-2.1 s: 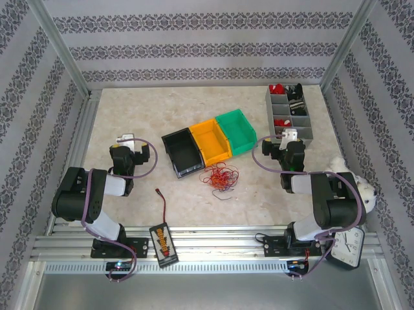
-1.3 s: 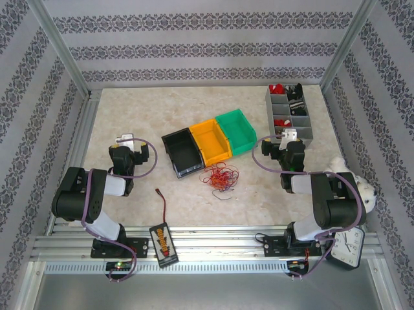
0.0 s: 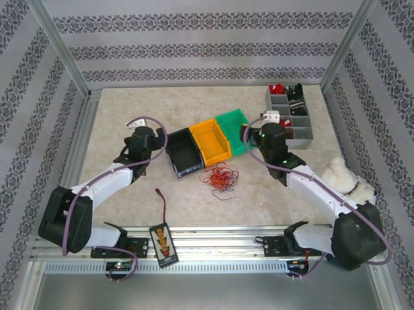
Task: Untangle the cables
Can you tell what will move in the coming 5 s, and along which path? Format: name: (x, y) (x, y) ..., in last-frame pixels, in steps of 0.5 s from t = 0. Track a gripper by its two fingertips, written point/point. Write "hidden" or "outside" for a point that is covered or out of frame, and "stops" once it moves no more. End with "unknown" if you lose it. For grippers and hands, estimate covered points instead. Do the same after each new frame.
black bin: (183, 152) (183, 152) (188, 150) (188, 145) (188, 143) stops
green bin: (237, 132) (237, 132) (241, 130) (244, 133) stops
robot's left gripper: (136, 136)/(159, 130) (161, 150)/(175, 144) (169, 145)/(174, 144) (165, 128)/(177, 127) (199, 149)/(212, 156) (205, 167)/(217, 175) (206, 164)/(219, 174) (211, 165)/(224, 174) (211, 170)/(223, 179) (211, 174)/(221, 181) (212, 175)/(220, 181)
robot's right gripper: (247, 125)/(271, 126) (235, 145)/(257, 145) (226, 159)/(246, 155) (228, 161)/(247, 159) (236, 162)/(246, 163) (235, 170)/(240, 170) (235, 165)/(242, 166) (234, 167)/(242, 168) (234, 170)/(243, 171) (233, 172)/(241, 172) (235, 175)/(241, 175)

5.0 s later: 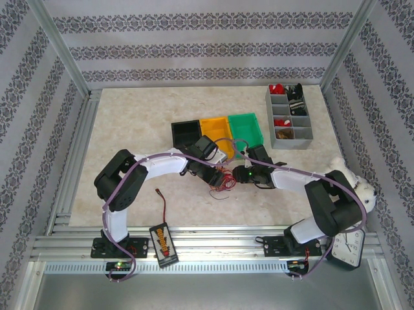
yellow bin: (217, 139) (217, 139) (217, 138) (215, 130) stops
green bin: (246, 135) (246, 135) (245, 134) (242, 123) stops
orange cable: (224, 179) (231, 176) (239, 172) (258, 171) (261, 170) (263, 170) (264, 170) (263, 170) (263, 169) (268, 170) (270, 169)
orange cable: (222, 180) (224, 178) (228, 176) (246, 171) (251, 171) (254, 172) (254, 172) (249, 172) (237, 173) (230, 172) (223, 170)
red cable: (223, 179) (226, 177) (230, 174) (248, 170) (253, 170) (256, 171) (256, 172) (251, 172) (239, 172) (231, 171) (224, 169)
dark blue cable: (222, 183) (224, 182) (228, 180) (248, 175) (251, 176) (253, 177) (252, 177) (248, 176) (240, 177) (234, 177) (228, 175)
dark blue cable: (223, 181) (224, 180) (228, 178) (248, 173) (251, 174) (254, 175) (253, 175) (249, 174) (239, 174) (232, 174) (226, 172)
robot's left gripper: (211, 175)/(220, 181) (211, 173)/(220, 180) (210, 171)/(220, 178) (206, 167)/(217, 173) (207, 163)/(220, 169) (251, 153)/(262, 164) (249, 158)/(258, 168) (239, 161)/(248, 169) (220, 163)/(231, 171) (211, 165)/(223, 173) (200, 167)/(213, 172)
robot's right gripper: (235, 175)/(241, 175) (243, 170)/(243, 170) (270, 162)/(271, 162) (302, 167)/(302, 168) (293, 167)/(294, 167) (290, 166)/(291, 166) (288, 166)/(289, 166) (296, 160)/(297, 161) (316, 159)/(316, 159) (338, 163)/(338, 164) (343, 165)/(343, 165)

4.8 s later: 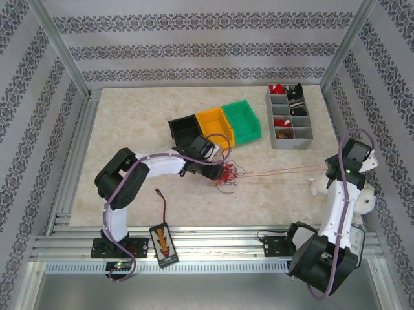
orange cable: (270, 170) (269, 167) (265, 162) (267, 141) (287, 136) (265, 148) (262, 150) (262, 151) (258, 151) (256, 152) (256, 154)
orange cable: (224, 172) (219, 167) (215, 164) (216, 164) (225, 161) (225, 164) (225, 167) (226, 171) (206, 174) (192, 176) (191, 177)
red cable: (226, 170) (220, 167) (216, 165) (216, 165) (227, 162) (226, 164) (226, 165) (226, 165) (201, 168) (180, 170) (170, 170)
dark blue cable: (230, 176) (225, 173) (223, 170) (223, 170) (245, 169) (245, 170) (244, 170) (243, 169) (219, 166) (200, 164) (189, 164)
dark blue cable: (228, 173) (223, 170) (220, 169) (220, 169) (233, 166) (232, 167) (232, 166) (231, 166) (208, 165) (189, 164) (179, 162)
robot's left gripper: (204, 167)/(217, 173) (193, 165)/(207, 168) (184, 163)/(197, 160) (183, 163)/(196, 159) (183, 163)/(196, 158) (188, 157)/(203, 161) (220, 152)/(234, 160) (225, 159)/(232, 163) (198, 164)/(199, 165) (169, 164)/(170, 164) (163, 165)/(164, 165)
robot's right gripper: (342, 166)/(342, 167) (348, 162)/(348, 162) (348, 158)/(348, 158) (333, 103)/(333, 103) (357, 98)/(358, 99) (306, 105)/(306, 105) (297, 113)/(298, 114) (297, 115)/(297, 115) (320, 121)/(320, 121) (346, 132)/(346, 132) (334, 124)/(334, 124)

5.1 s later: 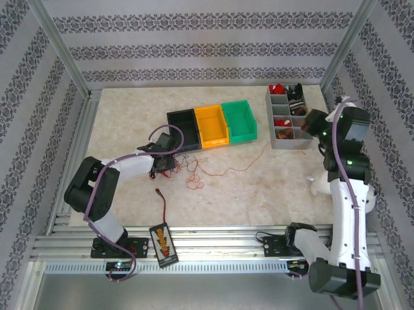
black bin: (184, 131) (184, 131) (184, 131) (198, 134) stops
yellow bin: (212, 126) (212, 126) (212, 126) (224, 125) stops
green bin: (239, 121) (239, 121) (239, 121) (249, 115) stops
orange cable: (256, 155) (287, 119) (315, 127) (271, 104) (228, 73) (202, 91) (199, 114) (198, 129) (198, 133) stops
red cable: (167, 170) (168, 169) (172, 167) (188, 168) (188, 168) (183, 169) stops
dark blue cable: (186, 163) (188, 163) (191, 164) (207, 172) (207, 172) (201, 170) stops
dark blue cable: (177, 162) (178, 162) (182, 162) (196, 165) (196, 165) (191, 165) stops
robot's left gripper: (163, 165)/(164, 164) (164, 163)/(165, 163) (167, 162)/(168, 162) (188, 165)/(189, 165) (186, 164)/(186, 163) (179, 164)/(180, 164) (176, 165)/(177, 165) stops
robot's right gripper: (311, 113)/(311, 113) (345, 90)/(345, 90) (352, 93)/(353, 93) (299, 57)/(299, 57) (236, 33)/(237, 33) (213, 46)/(213, 46) (207, 87)/(207, 87) (201, 111)/(202, 111) (200, 118)/(201, 118) (200, 116)/(212, 116) (195, 185)/(205, 178)

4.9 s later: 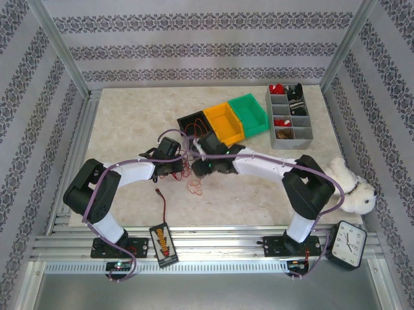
orange cable: (196, 181) (194, 185) (209, 183) (247, 177) (285, 170) (276, 151) (244, 121) (212, 92) (196, 110) (198, 129) (199, 132)
red cable: (180, 169) (177, 169) (173, 170) (167, 170) (161, 169) stops
dark blue cable: (199, 169) (196, 169) (192, 167) (186, 163) (179, 159) stops
dark blue cable: (189, 164) (185, 164) (181, 163) (176, 161) (170, 159) stops
robot's left gripper: (175, 165)/(176, 164) (175, 164)/(176, 164) (175, 164)/(176, 164) (174, 164)/(175, 163) (162, 163)/(163, 162) (154, 164)/(155, 164) stops
robot's right gripper: (196, 168)/(207, 162) (193, 191)/(201, 183) (202, 179)/(202, 179) (264, 156)/(265, 156) (305, 160)/(306, 161) (307, 157)/(308, 158) (260, 100)/(261, 100) (220, 73)/(221, 73) (201, 99)/(201, 99) (199, 126)/(200, 126) (201, 128)/(202, 128)

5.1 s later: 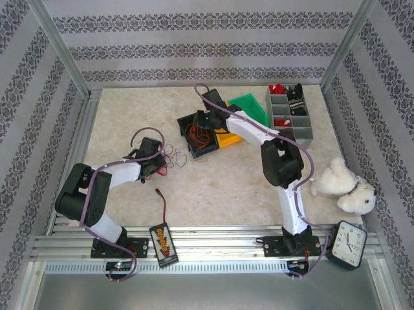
red cable: (159, 168) (169, 172) (173, 175) (176, 177) (175, 177) (170, 174) (166, 172) (162, 170) stops
dark blue cable: (177, 158) (185, 165) (189, 169) (192, 173) (196, 172) (218, 168) (241, 163) (256, 155) (239, 127) (226, 112) (223, 122)
dark blue cable: (168, 158) (175, 166) (180, 171) (183, 173) (183, 173) (181, 171) (179, 169) (177, 167) stops
robot's left gripper: (156, 162)/(157, 162) (166, 166)/(167, 165) (178, 174)/(178, 174) (178, 174)/(178, 174) (177, 174)/(178, 174) (176, 169)/(177, 169) (165, 166)/(166, 166) (161, 165)/(162, 165) stops
robot's right gripper: (198, 122)/(203, 123) (205, 124)/(214, 124) (185, 172)/(193, 168) (188, 176)/(191, 174) (195, 174)/(195, 174) (268, 160)/(268, 160) (304, 162)/(304, 163) (282, 134)/(282, 134) (260, 90)/(260, 90) (236, 94)/(237, 95) (226, 112)/(233, 114)

